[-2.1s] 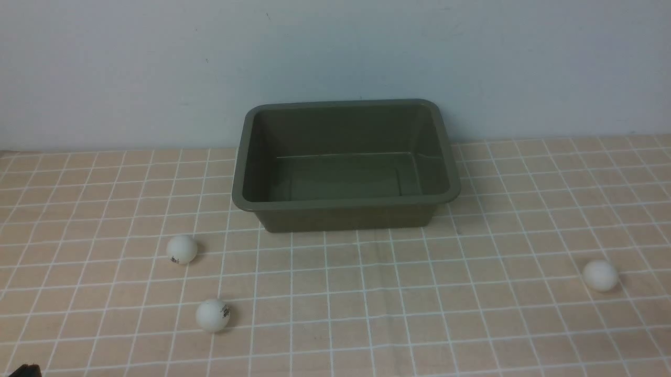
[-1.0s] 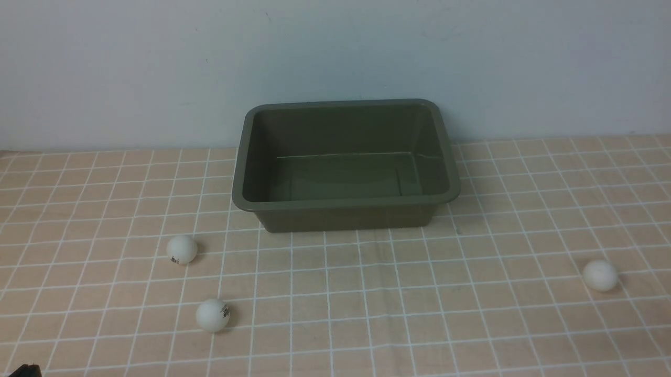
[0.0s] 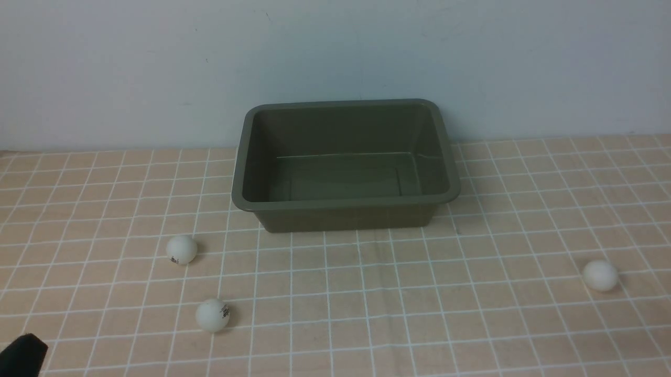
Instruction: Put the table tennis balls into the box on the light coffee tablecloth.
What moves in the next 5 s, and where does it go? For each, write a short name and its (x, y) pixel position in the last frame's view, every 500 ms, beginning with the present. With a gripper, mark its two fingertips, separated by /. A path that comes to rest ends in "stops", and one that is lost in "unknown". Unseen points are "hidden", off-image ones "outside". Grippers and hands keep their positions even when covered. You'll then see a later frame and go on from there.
white table tennis ball: (182, 249) (182, 249) (182, 249) (182, 249) (182, 249) (182, 249) (180, 246) (187, 209) (267, 121) (307, 166) (313, 181)
robot's left gripper: (37, 348)/(37, 348) outside (31, 253)/(31, 253) (139, 216)/(165, 222) (143, 208)/(186, 219) (156, 227)/(197, 237) (170, 244)/(203, 251) (155, 215)/(181, 220) (272, 110)/(296, 115) (302, 160)/(323, 169) (301, 160)/(328, 174)

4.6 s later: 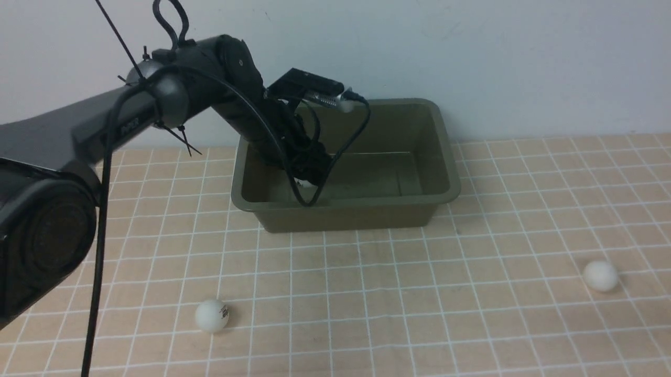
white table tennis ball: (306, 177) (314, 182) (322, 187) (337, 191) (347, 196) (348, 195) (343, 193) (335, 193) (338, 193) (340, 193) (350, 193)
white table tennis ball: (213, 315) (213, 315) (213, 315) (211, 315) (207, 316) hidden hidden hidden hidden hidden (289, 190)
robot's left gripper: (302, 170)/(322, 179) (300, 148)/(327, 163) (229, 49)/(266, 69) (181, 167)/(218, 189) (170, 275)/(205, 300) (190, 290)/(221, 314) (194, 309)/(222, 331) (198, 239)/(221, 255) (266, 131)/(289, 142) (298, 159)/(318, 172) (294, 159)/(319, 175)
robot's right gripper: outside outside outside (658, 170)/(658, 170) (607, 211)/(611, 210) (611, 222)/(650, 216) (607, 216)/(649, 210) (614, 201)/(655, 197) (591, 240)/(629, 239) (583, 260)/(621, 258) (586, 277)/(623, 275)

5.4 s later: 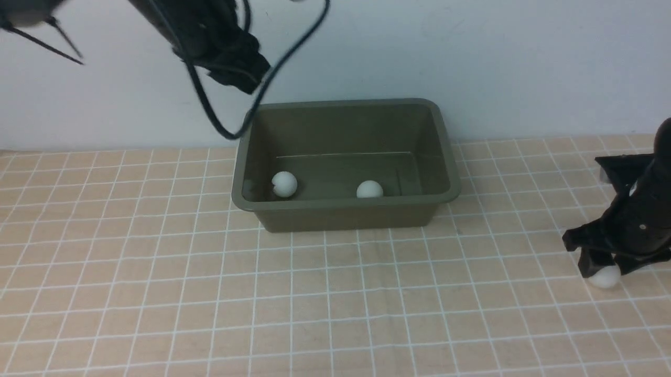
white table tennis ball: (369, 193) (369, 193) (354, 192) (331, 193) (318, 193) (317, 193) (326, 194) (336, 194) stops
white table tennis ball: (603, 274) (497, 142) (407, 160) (390, 186) (362, 167) (345, 155) (339, 158) (335, 156) (329, 156) (323, 158) (324, 158)
robot's left gripper: (235, 74)/(256, 87) (102, 118)/(122, 126) (57, 270)/(81, 281) (9, 293)/(36, 305) outside/(11, 340) (9, 342)/(40, 350) outside/(14, 292) outside/(7, 289) outside/(8, 289) outside/(23, 300) outside/(21, 320)
robot's right gripper: (587, 274)/(617, 273) (485, 144)/(511, 142) (394, 159)/(417, 156) (388, 152)/(413, 149) (482, 33)/(487, 32) outside (659, 216)/(659, 216) (670, 229)/(670, 229) (668, 232)/(669, 232) outside outside

